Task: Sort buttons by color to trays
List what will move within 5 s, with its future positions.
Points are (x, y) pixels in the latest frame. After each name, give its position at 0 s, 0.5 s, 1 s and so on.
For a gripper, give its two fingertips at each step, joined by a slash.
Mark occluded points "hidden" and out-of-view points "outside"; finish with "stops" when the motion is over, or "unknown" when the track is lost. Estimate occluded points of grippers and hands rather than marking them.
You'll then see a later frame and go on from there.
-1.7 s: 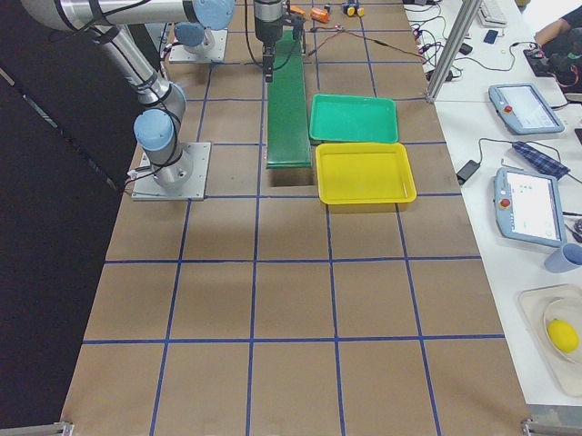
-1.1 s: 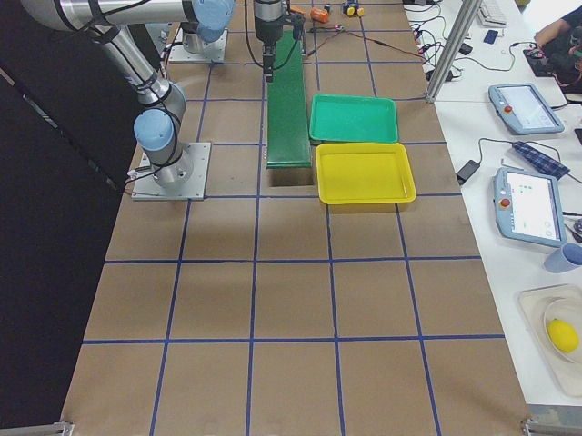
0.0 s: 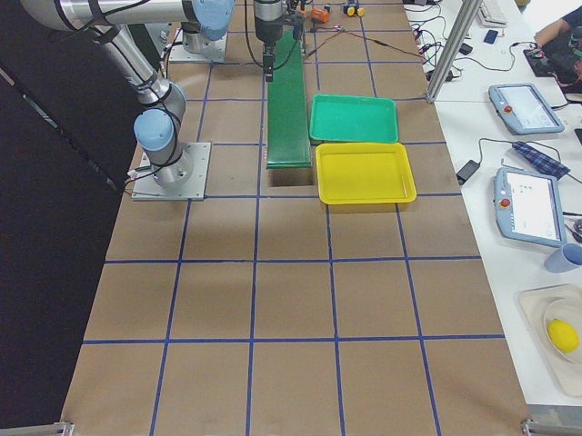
plain orange cylinder: (296, 11) (296, 9) hidden hidden (282, 38) (282, 39) (282, 42) (283, 44) (283, 46) stops
orange cylinder with white lettering: (319, 15) (319, 15) (319, 15) (319, 15) (319, 15) (319, 15) (319, 15) (319, 15) (320, 15) (318, 16) (307, 22)
robot's left gripper: (307, 14)/(298, 20) (301, 12)/(295, 15) (299, 10)/(291, 13) (286, 31)/(277, 33) (292, 25)/(276, 28) (309, 4)/(295, 9) (319, 1)/(308, 7) (320, 10)/(311, 17) (320, 16)/(312, 22) (322, 13)/(317, 17) (311, 11)/(305, 14)

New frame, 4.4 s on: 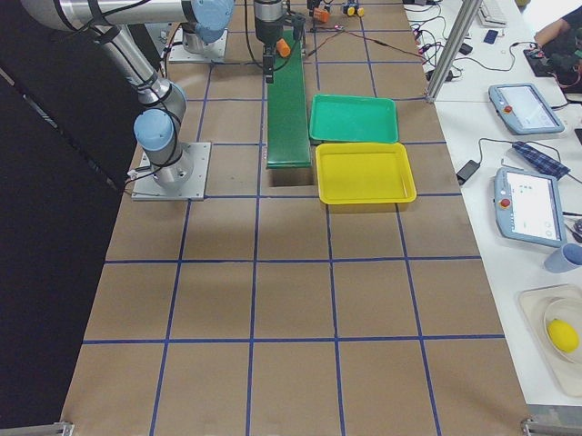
plain orange cylinder: (283, 47) (283, 50) (282, 52) (282, 54) (282, 57) (283, 60) (283, 63) (284, 67) (284, 69) (284, 72) (284, 75)
orange cylinder with white lettering: (320, 15) (309, 21) (298, 27) (287, 32) (285, 38) (284, 44) (284, 47) (284, 50) (284, 51) stops
robot's left gripper: (322, 14)/(317, 18) (313, 10)/(307, 13) (302, 18)/(293, 21) (289, 31)/(279, 32) (298, 18)/(280, 22) outside/(303, 0) outside/(320, 1) (335, 3)/(326, 9) (332, 9)/(328, 17) (331, 11)/(327, 18) (326, 6)/(323, 12)

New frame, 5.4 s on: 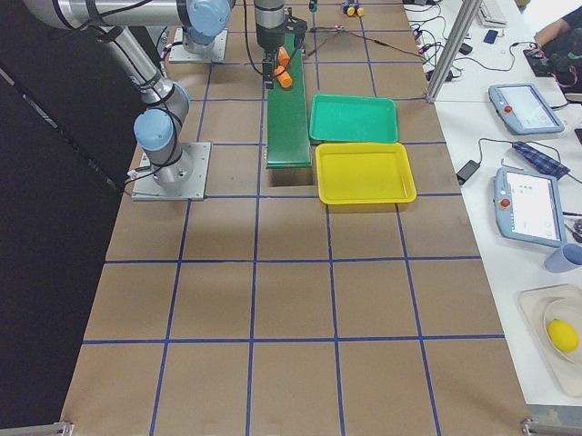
plain orange cylinder: (284, 77) (284, 81) (284, 84) (284, 87) (284, 89) (284, 92) (284, 95) (284, 98) (285, 102) (285, 105) (285, 109)
orange cylinder with white lettering: (284, 57) (284, 60) (284, 63) (285, 66) (286, 68) (286, 71) (286, 74) (286, 77) (286, 80) (286, 83) (286, 86)
robot's left gripper: (309, 9)/(309, 16) (288, 24)/(289, 33) (280, 34)/(280, 43) (297, 13)/(300, 24) outside/(332, 2) outside/(354, 6) (350, 3)/(358, 11) (349, 6)/(357, 14) (348, 7)/(356, 15) (345, 10)/(352, 17) (337, 3)/(342, 10)

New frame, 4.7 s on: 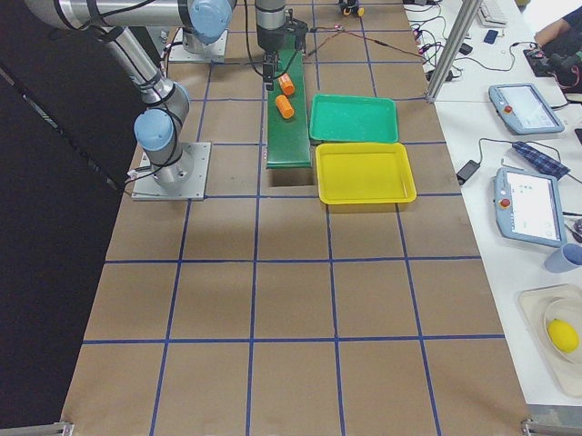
plain orange cylinder: (285, 106) (285, 110) (285, 114) (285, 117) (285, 120) (285, 124) (285, 127) (286, 130) (286, 134) (286, 137) (286, 141)
orange cylinder with white lettering: (286, 84) (286, 87) (286, 90) (286, 93) (286, 96) (287, 99) (287, 102) (287, 106) (287, 108) (287, 111) (287, 115)
green push button: hidden hidden hidden hidden (276, 73) (276, 76) (276, 78) (276, 81) (276, 84) (276, 87) (276, 89)
yellow push button: (346, 7) hidden hidden hidden hidden hidden hidden (294, 54) (294, 57) (295, 59) (295, 62)
robot's left gripper: (343, 10)/(350, 16) outside/(335, 4) outside/(311, 5) (290, 19)/(291, 28) (285, 35)/(286, 44) (290, 35)/(291, 45) (309, 10)/(312, 19) outside outside outside/(355, 2) outside/(355, 4)
robot's right gripper: (275, 72)/(269, 90) (275, 72)/(269, 90) (274, 72)/(269, 90) (273, 72)/(268, 89) (275, 71)/(268, 89) (282, 71)/(262, 85) (284, 74)/(260, 85) (284, 74)/(258, 81) (284, 73)/(258, 79) (280, 73)/(255, 79) (279, 77)/(254, 82)

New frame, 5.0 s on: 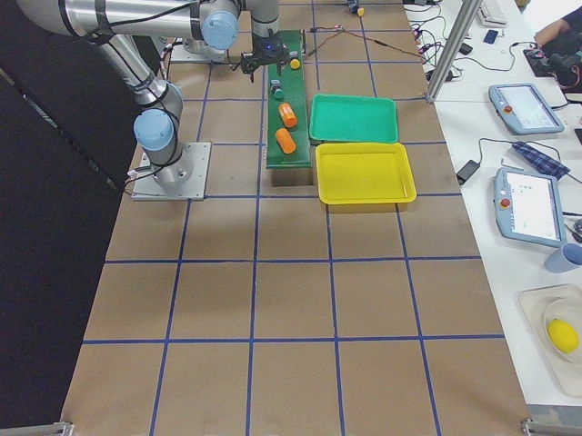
plain orange cylinder: (286, 141) (286, 145) (286, 149) (286, 152) (286, 156) (293, 170) (302, 187) (306, 197) stops
orange cylinder with white lettering: (287, 114) (287, 119) (288, 122) (288, 125) (288, 129) (288, 132) (288, 136) (288, 140) (289, 144) (289, 148) (289, 152)
green push button: (276, 89) (276, 92) (277, 96) (277, 99) (277, 102) (278, 105) (278, 109) (285, 106) (302, 94) (318, 97) (333, 118)
yellow push button: (295, 62) (295, 64) (296, 67) (296, 70) (296, 72) (296, 75) (296, 78) (296, 81) (296, 85) (296, 89) (296, 92)
robot's left gripper: outside/(355, 5) outside outside (294, 23)/(293, 27) (290, 38)/(289, 42) (290, 44)/(289, 50) (292, 47)/(291, 54) (312, 23)/(313, 28) outside outside/(363, 1) (358, 4)/(367, 12)
robot's right gripper: (279, 77)/(254, 82) (285, 83)/(260, 87) (286, 88)/(262, 92) (286, 94)/(264, 99) (287, 99)/(265, 102) (290, 100)/(268, 104) (289, 104)/(268, 107) (285, 105)/(275, 107) (301, 94)/(291, 96) (330, 90)/(320, 94) (340, 103)/(329, 107)

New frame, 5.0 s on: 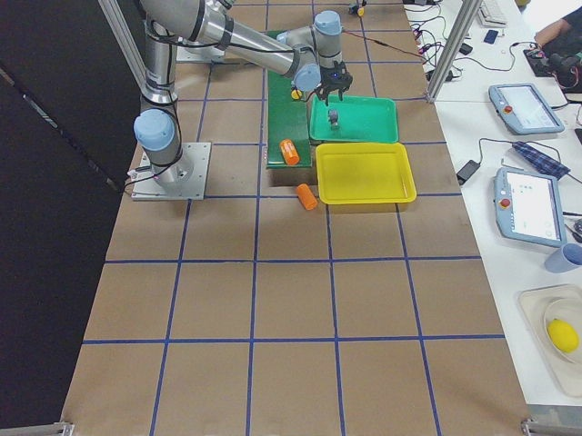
orange cylinder with white lettering: (289, 152) (289, 154) (288, 171) (286, 190) (285, 201) stops
yellow push button: (296, 92) (296, 94) (296, 97) (296, 101) (297, 104) (298, 106) (299, 108) (316, 131) (334, 155) (342, 167) (344, 172)
yellow push button: (356, 9) (356, 9) (356, 9) (356, 9) (356, 9) (356, 7) (356, 6) (333, 20) (309, 35) (295, 43) (290, 51)
robot's left gripper: (358, 4)/(367, 11) (358, 9)/(367, 16) (356, 12)/(365, 19) (355, 9)/(365, 17) (355, 10)/(364, 18) (355, 12)/(363, 19) (352, 6)/(359, 14) (334, 9)/(338, 18) (307, 29)/(306, 38) (295, 43)/(291, 52) (299, 36)/(293, 46)
robot's right gripper: (340, 103)/(330, 107) (338, 98)/(316, 104) (320, 91)/(298, 95) (309, 95)/(288, 98) (304, 99)/(283, 101) (298, 104)/(283, 106) (302, 106)/(293, 109) (315, 120)/(306, 123) (335, 153)/(326, 157) (348, 162)/(335, 169) (341, 134)/(320, 146)

